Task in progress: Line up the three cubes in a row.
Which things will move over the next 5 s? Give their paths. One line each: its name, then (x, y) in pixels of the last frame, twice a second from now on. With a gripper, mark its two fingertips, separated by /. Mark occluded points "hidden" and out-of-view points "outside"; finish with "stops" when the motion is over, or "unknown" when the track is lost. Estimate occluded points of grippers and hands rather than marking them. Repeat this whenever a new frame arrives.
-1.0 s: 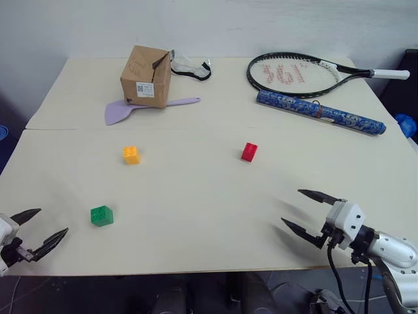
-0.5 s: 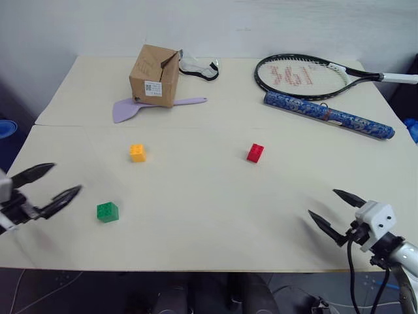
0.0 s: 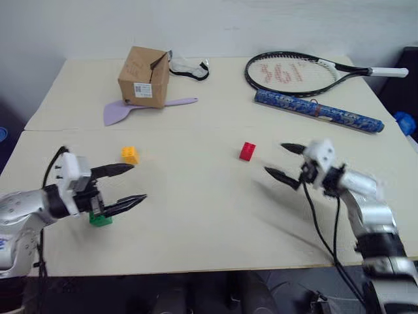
red toy cube: (248, 151) (250, 150) (248, 183) (242, 194) (241, 196) (241, 196) (241, 196) (247, 197) stops
green toy cube: (101, 217) (103, 215) (103, 215) (103, 215) (103, 215) (104, 214) (108, 215) (166, 193) (191, 191) (199, 192) (199, 192)
yellow toy cube: (130, 155) (132, 154) (132, 154) (132, 154) (132, 154) (134, 154) (133, 154) (140, 152) stops
left gripper: (135, 166)/(147, 195) (148, 173)/(159, 203) (149, 176)/(158, 206) (146, 176)/(155, 207) (85, 183)/(103, 206) (72, 204)/(89, 228) (106, 209)/(114, 222) (167, 185)/(170, 202) (190, 182)/(192, 202) (199, 183)/(199, 207) (170, 173)/(177, 189)
right gripper: (280, 145)/(264, 167) (253, 140)/(242, 156) (246, 174)/(244, 190) (236, 185)/(238, 204) (257, 174)/(257, 208) (268, 190)/(268, 230) (267, 191)/(267, 232) (287, 194)/(285, 234) (284, 194)/(281, 233) (281, 192)/(276, 232) (276, 184)/(268, 222)

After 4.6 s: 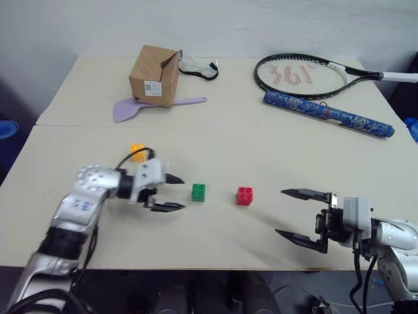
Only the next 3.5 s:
yellow toy cube: (138, 152) (139, 152) (141, 151) (141, 150) (142, 159) (153, 184) (158, 190) (153, 192)
left gripper: (185, 183)/(186, 206) (166, 170)/(175, 185) (148, 158)/(163, 164) (132, 147)/(153, 147) (138, 156)/(151, 163) (155, 177)/(160, 194) (154, 182)/(157, 201) (138, 180)/(138, 204)
right gripper: (280, 191)/(274, 229) (275, 183)/(267, 220) (269, 175)/(259, 211) (265, 168)/(253, 203) (268, 173)/(257, 208) (276, 184)/(267, 220) (281, 188)/(271, 223) (281, 186)/(273, 222)

